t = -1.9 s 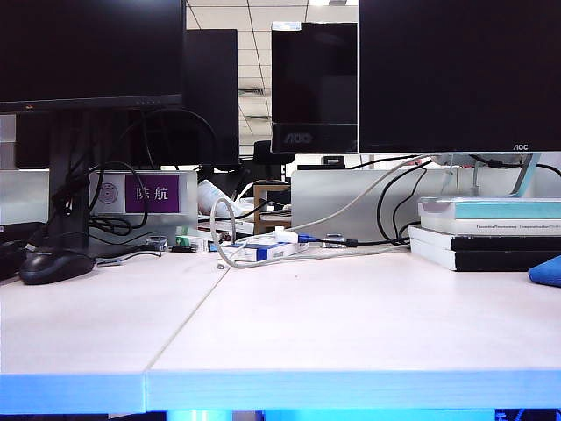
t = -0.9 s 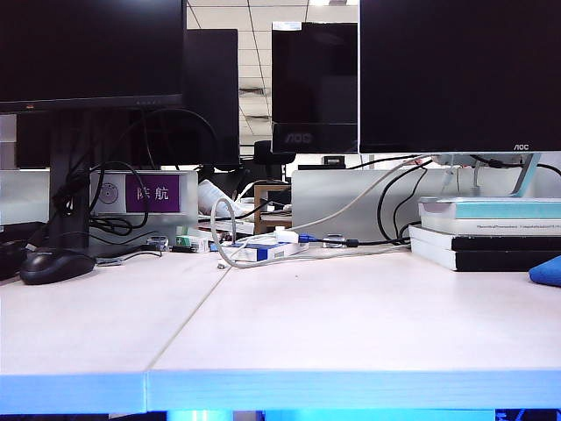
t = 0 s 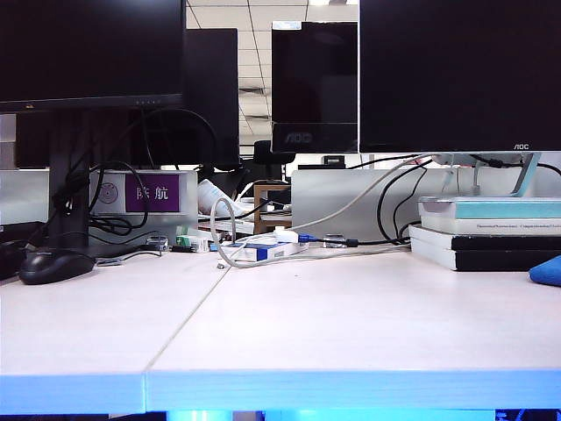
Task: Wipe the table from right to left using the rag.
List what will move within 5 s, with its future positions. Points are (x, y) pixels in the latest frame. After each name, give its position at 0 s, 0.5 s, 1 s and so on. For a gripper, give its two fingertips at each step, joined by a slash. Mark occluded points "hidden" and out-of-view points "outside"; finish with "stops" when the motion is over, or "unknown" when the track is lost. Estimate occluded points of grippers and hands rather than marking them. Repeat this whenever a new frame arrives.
blue rag: (548, 272) (548, 272) (548, 272) (548, 272) (548, 272) (548, 272) (548, 272) (554, 276) (555, 280) (546, 282) (516, 286)

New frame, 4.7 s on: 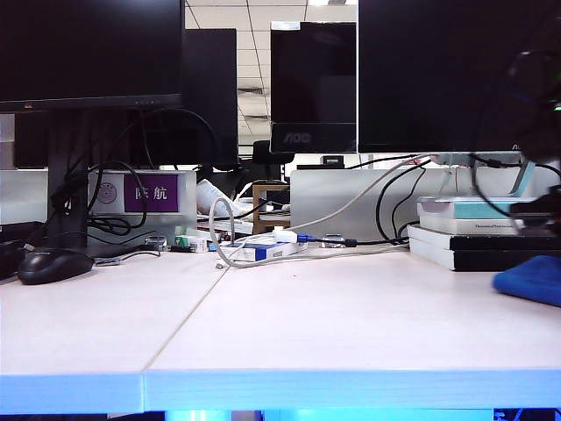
blue rag: (534, 282) (500, 290) (463, 296) (419, 300) (355, 302) (289, 306) (226, 308) (161, 309) (103, 308) (78, 309) (58, 311)
robot's right gripper: outside (521, 298)/(524, 298) (460, 302)/(462, 302) (394, 302)/(396, 303) (327, 303)/(329, 304) (261, 310)/(263, 311) (190, 314)/(192, 316) (140, 296)/(142, 298) (65, 313)/(68, 315) (43, 310)/(45, 311) (0, 311)/(2, 313)

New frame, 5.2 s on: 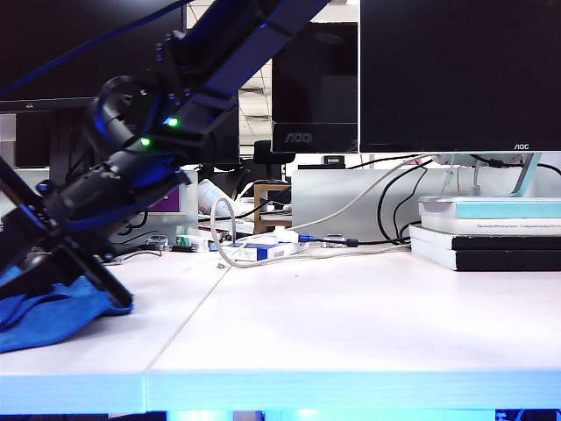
blue rag: (49, 311) (40, 309) (45, 310) (56, 309) (60, 310) (66, 308) (70, 304) stops
robot's right gripper: outside outside outside outside outside/(2, 319) outside/(34, 319) outside/(48, 258) outside/(57, 267) outside/(61, 269) outside/(61, 273) outside/(58, 274)

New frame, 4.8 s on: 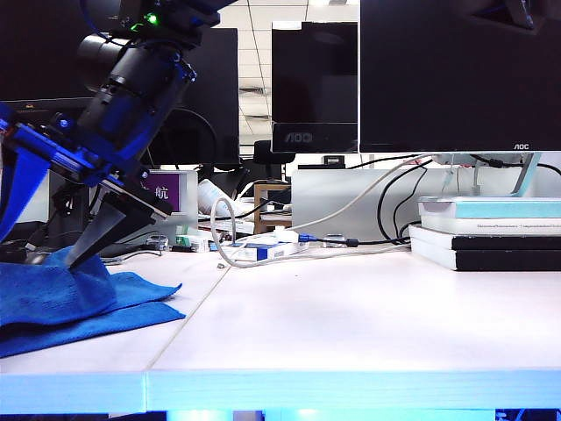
robot's right gripper: outside/(61, 273) outside/(58, 274) outside/(62, 274) outside/(60, 213) (64, 94)/(68, 97) outside outside outside outside outside outside

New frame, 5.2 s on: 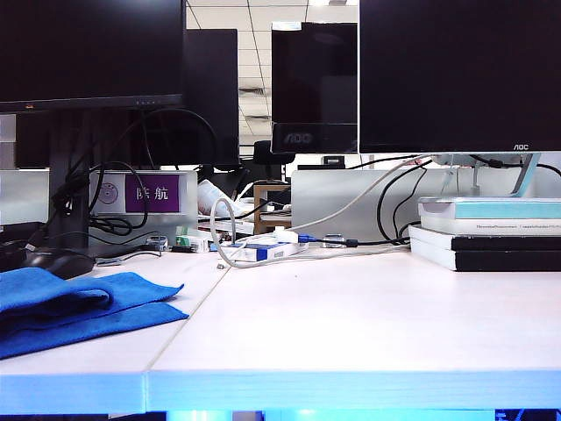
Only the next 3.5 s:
robot's right gripper: outside (488, 138)/(489, 138) (480, 138)/(481, 137) (480, 138)/(481, 137) (482, 135)/(483, 135) outside outside outside

